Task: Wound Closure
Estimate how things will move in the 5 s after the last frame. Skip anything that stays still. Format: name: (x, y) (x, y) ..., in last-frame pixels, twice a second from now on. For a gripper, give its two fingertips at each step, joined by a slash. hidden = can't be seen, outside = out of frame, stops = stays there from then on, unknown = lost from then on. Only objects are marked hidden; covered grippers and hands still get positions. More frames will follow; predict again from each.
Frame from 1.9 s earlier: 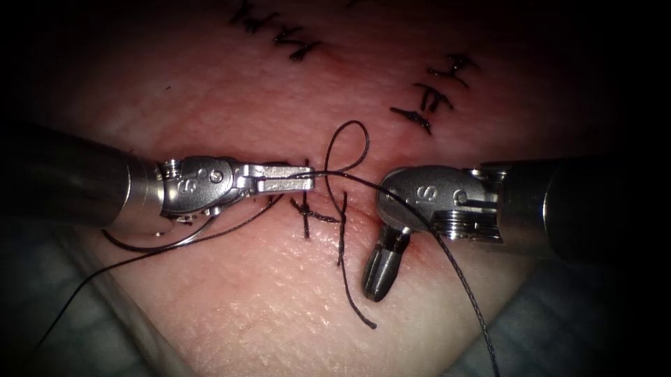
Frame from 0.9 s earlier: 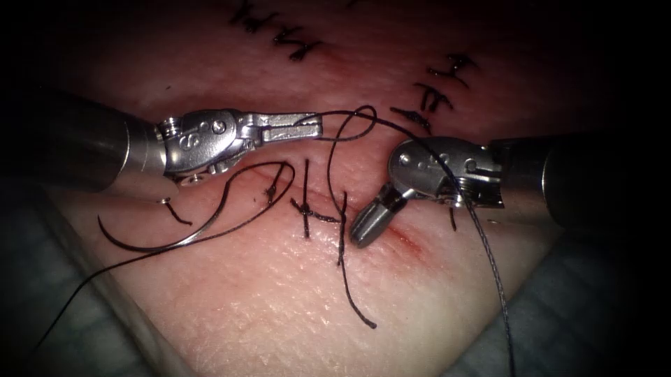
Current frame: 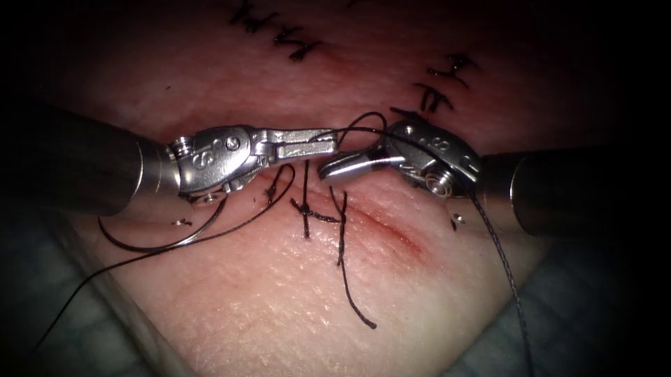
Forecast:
black suture thread: (383, 136) (380, 150) (377, 148) (375, 136) (378, 153) (380, 159) (372, 186) (369, 221) (372, 247) (378, 248) (377, 257)
left gripper: (334, 134)/(335, 148) (347, 153)/(347, 164) (339, 154)/(339, 165) (320, 142)/(321, 155) (322, 139)/(323, 151) (325, 134)/(325, 147) (339, 139)/(340, 151) (344, 146)/(345, 158) (344, 152)/(345, 164) (344, 155)/(345, 167) (347, 162)/(347, 174)
right gripper: (319, 171)/(322, 179) (304, 126)/(305, 137) (308, 102)/(309, 111) (315, 109)/(316, 118) (314, 146)/(316, 156) (309, 156)/(311, 167) (306, 205)/(311, 215) (312, 262)/(324, 271) (323, 298)/(349, 310) (328, 293)/(377, 315) (322, 302)/(375, 325)

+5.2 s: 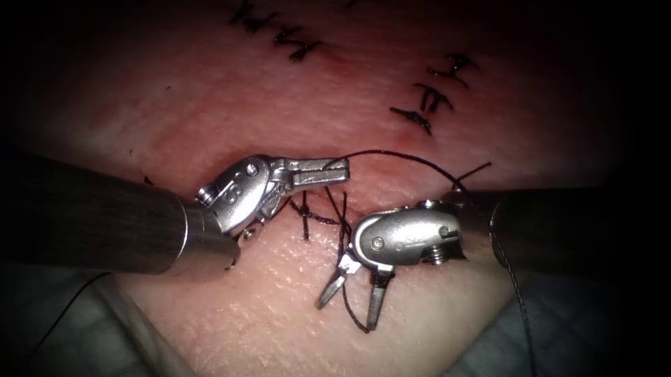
black suture thread: (375, 262) (364, 273) (363, 269) (357, 266) (344, 270) (331, 274) (327, 278) (326, 282) stops
left gripper: (348, 164)/(348, 177) (344, 165)/(345, 178) (330, 170)/(331, 183) (325, 207)/(324, 220) (327, 260)/(327, 273) (330, 313)/(329, 327) outside outside outside outside outside
right gripper: (319, 307)/(371, 329) (322, 324)/(347, 336) (330, 320)/(337, 324) (332, 288)/(339, 292) (334, 249)/(341, 254) (337, 211)/(343, 216) (336, 198)/(343, 203) (335, 191)/(341, 196) (334, 184)/(340, 190) stops

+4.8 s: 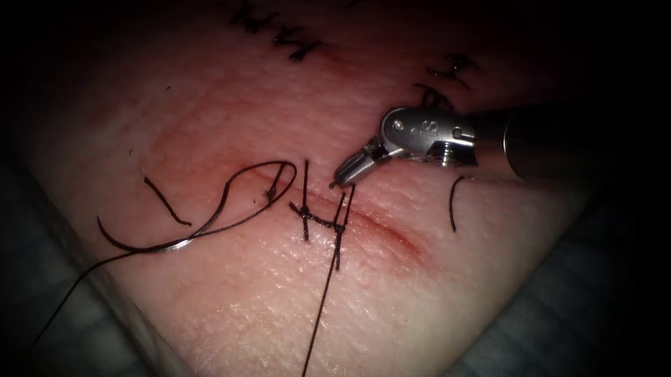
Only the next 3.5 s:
black suture thread: (326, 286) (328, 284) (349, 278) (375, 271) (401, 264) (398, 202) (409, 164) (411, 147)
left gripper: outside outside outside outside (391, 260)/(388, 276) (410, 204)/(407, 222) (408, 170)/(405, 185) (390, 152)/(387, 168)
right gripper: (335, 180)/(342, 186) (330, 177)/(337, 183) (330, 171)/(339, 187) (332, 164)/(344, 194) (333, 157)/(349, 200) (319, 193)/(324, 207) (290, 215)/(291, 225) (265, 238)/(266, 249)

